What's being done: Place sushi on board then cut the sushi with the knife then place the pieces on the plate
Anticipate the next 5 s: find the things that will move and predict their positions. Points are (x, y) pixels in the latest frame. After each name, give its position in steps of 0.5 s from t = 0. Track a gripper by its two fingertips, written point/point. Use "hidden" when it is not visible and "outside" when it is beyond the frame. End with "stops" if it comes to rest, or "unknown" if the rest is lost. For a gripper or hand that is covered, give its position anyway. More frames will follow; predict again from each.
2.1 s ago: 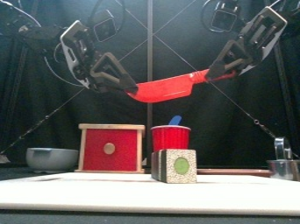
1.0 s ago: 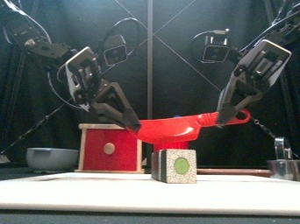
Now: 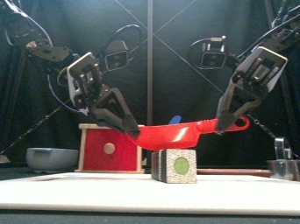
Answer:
red plastic knife: (183, 133) (183, 135) (183, 139) (183, 150) (184, 159) (184, 154) (187, 131) (189, 123) (188, 131) (188, 132) (188, 139)
robot's left gripper: (126, 122)/(126, 117) (125, 125)/(125, 120) (125, 127)/(125, 122) (125, 137)/(125, 133) (124, 144)/(124, 140) (127, 143)/(128, 140) (132, 113)/(132, 107) (130, 112)/(129, 106) (127, 118)/(126, 111) (126, 120)/(126, 113) (125, 126)/(124, 119)
robot's right gripper: (218, 120)/(217, 122) (218, 121)/(217, 123) (220, 127)/(219, 128) (224, 142)/(223, 143) (224, 149)/(223, 150) (221, 150)/(220, 151) (217, 115)/(216, 117) (225, 111)/(224, 112) (224, 120)/(224, 122) (224, 122)/(223, 123) (225, 126)/(224, 127)

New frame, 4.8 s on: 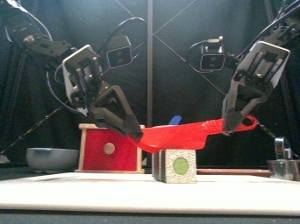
red plastic knife: (188, 134) (188, 146) (185, 159) (188, 146) (190, 137) (192, 135) (195, 132) (196, 131) (196, 130) (195, 128) (195, 131)
robot's left gripper: (126, 122)/(125, 116) (123, 133)/(123, 127) (118, 141)/(117, 136) (120, 138)/(118, 133) (127, 112)/(126, 105) (126, 102)/(123, 94) (126, 111)/(124, 102) (125, 113)/(123, 105) (127, 108)/(125, 99) stops
robot's right gripper: (224, 123)/(224, 125) (228, 135)/(227, 136) (228, 145)/(227, 147) (228, 138)/(227, 139) (225, 117)/(224, 119) (230, 110)/(229, 112) (236, 114)/(235, 116) (237, 121)/(236, 123) (236, 118)/(235, 120) stops

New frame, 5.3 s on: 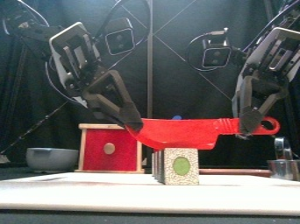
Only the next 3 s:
red plastic knife: (195, 132) (196, 142) (198, 156) (200, 155) (200, 140) (199, 116) (198, 91)
robot's left gripper: (127, 111)/(125, 102) (124, 124)/(122, 117) (120, 129)/(118, 122) (118, 131)/(115, 123) (118, 128)/(115, 120) (126, 97)/(122, 87) (137, 82)/(134, 72)
robot's right gripper: (236, 121)/(235, 123) (239, 129)/(238, 131) (247, 143)/(245, 145) (252, 142)/(250, 144) (257, 141)/(255, 143) (247, 109)/(245, 112) (234, 80)/(232, 83)

